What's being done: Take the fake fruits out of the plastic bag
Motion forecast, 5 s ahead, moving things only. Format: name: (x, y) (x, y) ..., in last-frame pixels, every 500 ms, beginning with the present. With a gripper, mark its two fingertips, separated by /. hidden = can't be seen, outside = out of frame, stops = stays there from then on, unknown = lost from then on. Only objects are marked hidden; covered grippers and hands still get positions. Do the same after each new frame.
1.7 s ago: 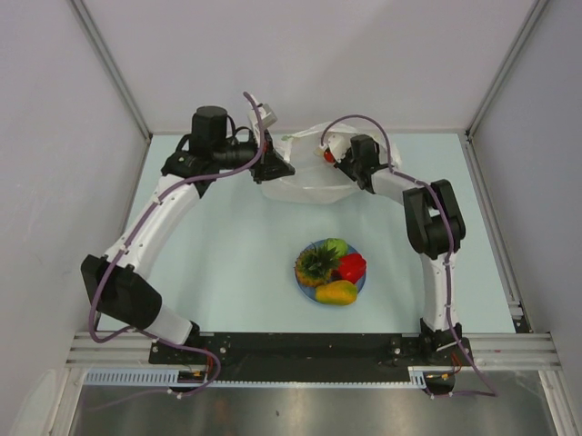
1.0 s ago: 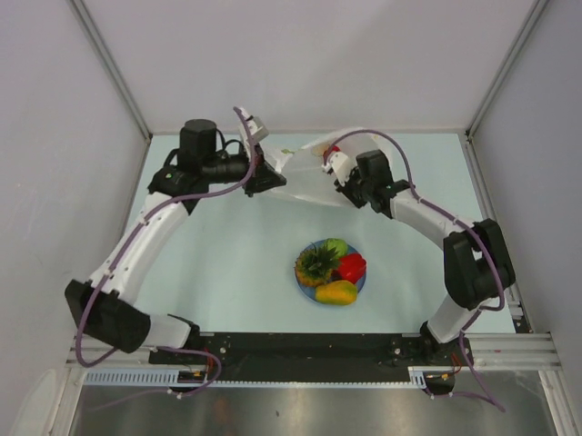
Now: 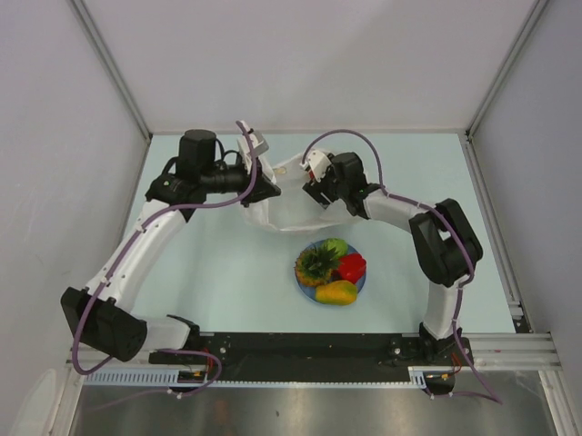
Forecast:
white plastic bag with lemon print: (303, 197) (304, 172) (343, 194) (353, 201) (362, 203) (374, 197) (381, 190) (386, 184) (387, 186) (386, 195) (389, 197)
small red fake fruit: (316, 177) (311, 160) (380, 212) hidden hidden hidden hidden hidden (401, 200) (404, 216) (409, 218)
robot's left gripper: (280, 191)/(280, 191) (281, 179)/(281, 179) (284, 168)/(284, 168) (312, 177)/(312, 177) (325, 114)/(325, 114) (317, 172)/(317, 172) (321, 181)/(321, 181) (329, 175)/(329, 175) (325, 172)/(325, 172) (326, 182)/(326, 182) (326, 183)/(326, 183)
robot's right gripper: (315, 194)/(330, 176) (312, 172)/(328, 156) (364, 196)/(386, 181) (367, 219)/(387, 204) (389, 217)/(412, 203) (394, 227)/(418, 214) (396, 200)/(420, 189) (400, 189)/(424, 178) (401, 200)/(426, 190) (397, 204)/(420, 191) (400, 217)/(424, 203)

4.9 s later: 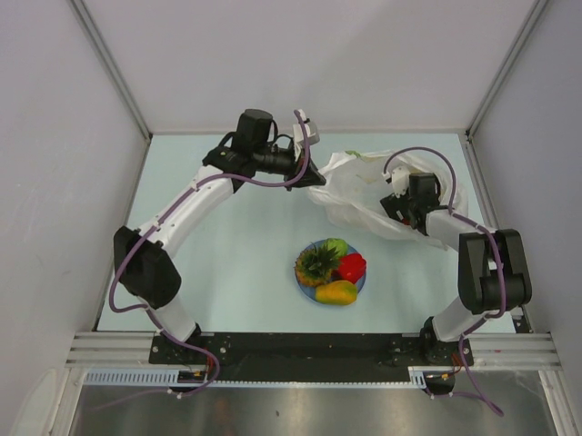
white plastic bag with lemon print: (389, 197) (385, 197) (382, 196) (386, 199) (391, 203) (396, 202) (390, 201) (384, 200) (365, 186) (348, 174) (331, 167)
small red fake fruit: (408, 218) (411, 217) (413, 216) (412, 220) (410, 226) hidden (378, 181) (356, 194) (351, 241) (347, 271) (347, 271)
robot's left gripper: (326, 182)/(326, 182) (326, 183)/(326, 183) (329, 176)/(329, 176) (331, 180)/(331, 180) (332, 184)/(332, 184) (332, 184)/(332, 184) (332, 183)/(332, 183) (327, 169)/(327, 169) (289, 132)/(289, 132) (290, 147)/(290, 147) (258, 99)/(258, 99)
robot's right gripper: (399, 217)/(423, 202) (405, 211)/(414, 205) (380, 172)/(386, 167) (400, 215)/(417, 202) (403, 229)/(422, 210) (410, 232)/(427, 214) (400, 205)/(412, 193) (357, 203)/(367, 187) (362, 250)/(365, 232) (356, 275)/(353, 256) (355, 277)/(350, 260)

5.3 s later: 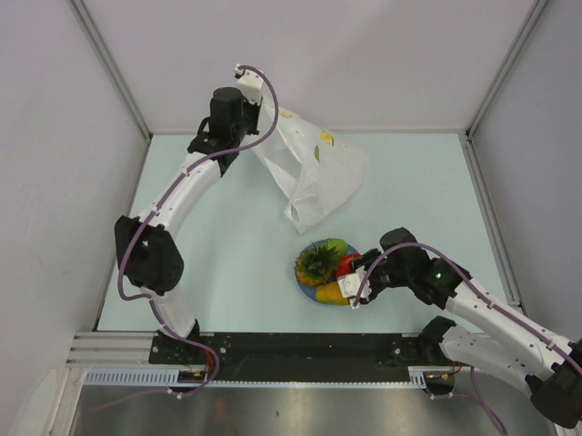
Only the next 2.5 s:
white plastic bag with lemon print: (312, 163) (312, 168) (311, 169) (301, 161) (280, 160) (271, 168)
robot's left gripper: (253, 111)/(253, 111) (257, 121)/(257, 121) (261, 127)/(261, 127) (243, 105)/(243, 105) (191, 109)/(225, 116) unknown
robot's right gripper: (354, 281)/(349, 263) (348, 281)/(342, 264) (352, 286)/(344, 257) (384, 248)/(399, 219) (390, 219)/(420, 207) unknown

